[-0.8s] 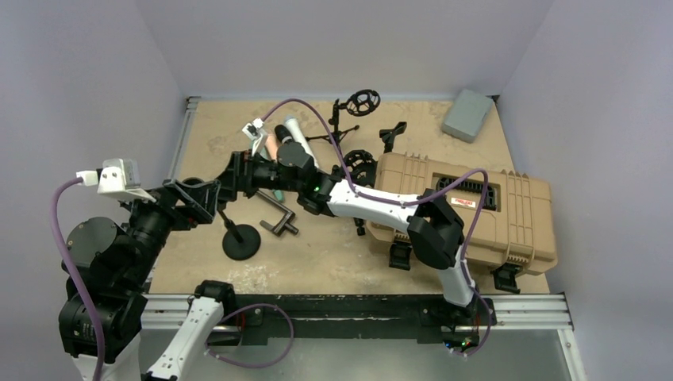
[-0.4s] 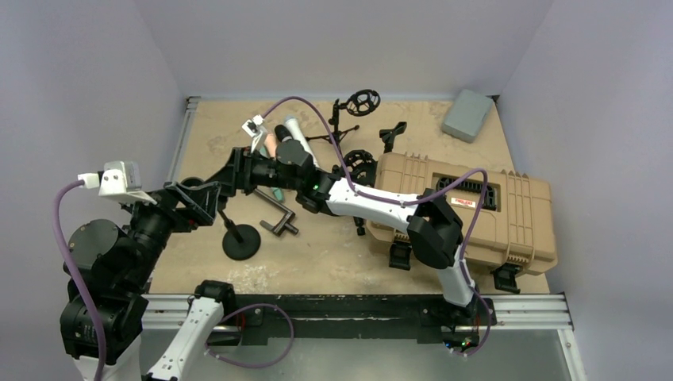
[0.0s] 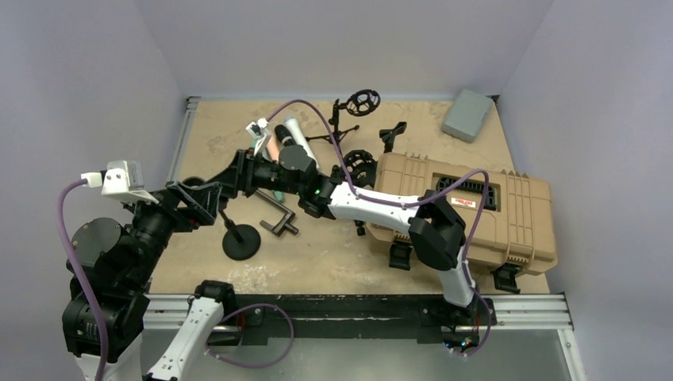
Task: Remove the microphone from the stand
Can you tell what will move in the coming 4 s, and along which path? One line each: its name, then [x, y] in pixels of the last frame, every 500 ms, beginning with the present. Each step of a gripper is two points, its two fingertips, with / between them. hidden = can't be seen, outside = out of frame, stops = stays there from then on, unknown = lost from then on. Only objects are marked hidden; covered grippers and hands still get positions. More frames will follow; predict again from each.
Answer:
robot's left gripper: [185, 185]/[218, 182] [187, 186]/[220, 182] [189, 186]/[221, 183] [189, 186]/[222, 183] [190, 186]/[223, 183] [191, 181]/[223, 178] [224, 159]/[252, 157] [207, 145]/[239, 152] [174, 148]/[212, 158]
robot's right gripper: [204, 187]/[214, 183] [202, 191]/[213, 184] [208, 194]/[220, 187] [207, 198]/[219, 190] [213, 205]/[229, 195] [238, 183]/[261, 168] [379, 136]/[413, 130] [461, 129]/[500, 132] [529, 136]/[563, 141]

